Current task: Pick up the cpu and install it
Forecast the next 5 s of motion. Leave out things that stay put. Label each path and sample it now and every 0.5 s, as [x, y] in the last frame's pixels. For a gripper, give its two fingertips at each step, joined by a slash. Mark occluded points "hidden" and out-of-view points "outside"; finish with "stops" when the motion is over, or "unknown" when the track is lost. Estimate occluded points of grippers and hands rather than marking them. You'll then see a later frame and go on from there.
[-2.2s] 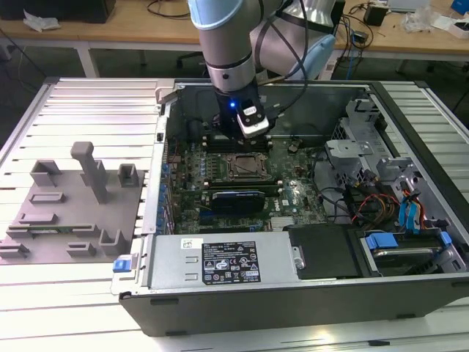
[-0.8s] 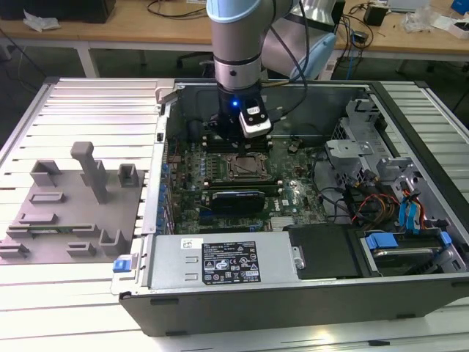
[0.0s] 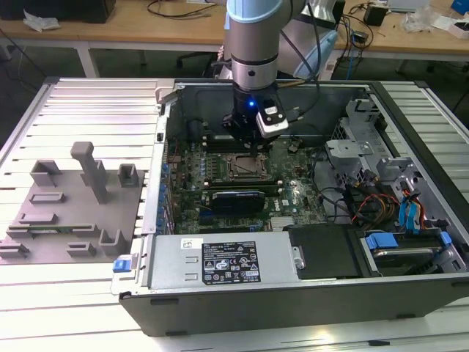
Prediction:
gripper: [254, 156]/[254, 156] [254, 159]/[254, 159] [252, 162]/[252, 162] stops

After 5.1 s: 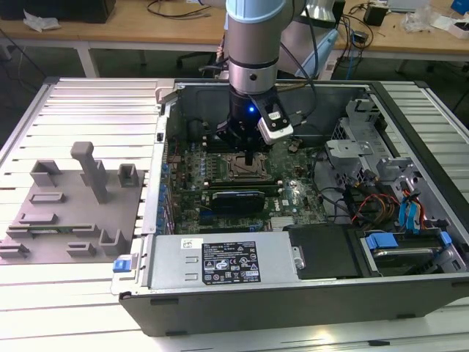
gripper: [249, 164]/[248, 164] [249, 166]/[249, 166] [249, 165]/[249, 165] [249, 165]/[249, 165] [250, 164]/[250, 164] [251, 167]/[250, 167] [251, 171]/[251, 171] [250, 172]/[250, 172] [247, 173]/[247, 173] [242, 176]/[241, 176] [236, 177]/[236, 177]

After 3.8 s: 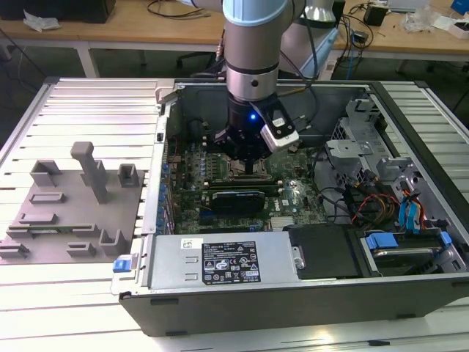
gripper: [249, 172]/[248, 172] [243, 175]/[243, 175] [239, 177]/[239, 177] [232, 178]/[232, 178] stops

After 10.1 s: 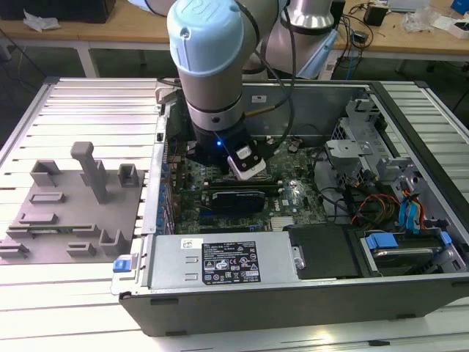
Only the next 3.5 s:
gripper: [226, 172]/[225, 172] [233, 176]/[232, 176] [234, 171]/[233, 171] [247, 167]/[247, 167] [248, 163]/[248, 163] [248, 164]/[248, 164] [249, 160]/[248, 160] [249, 160]/[248, 160]

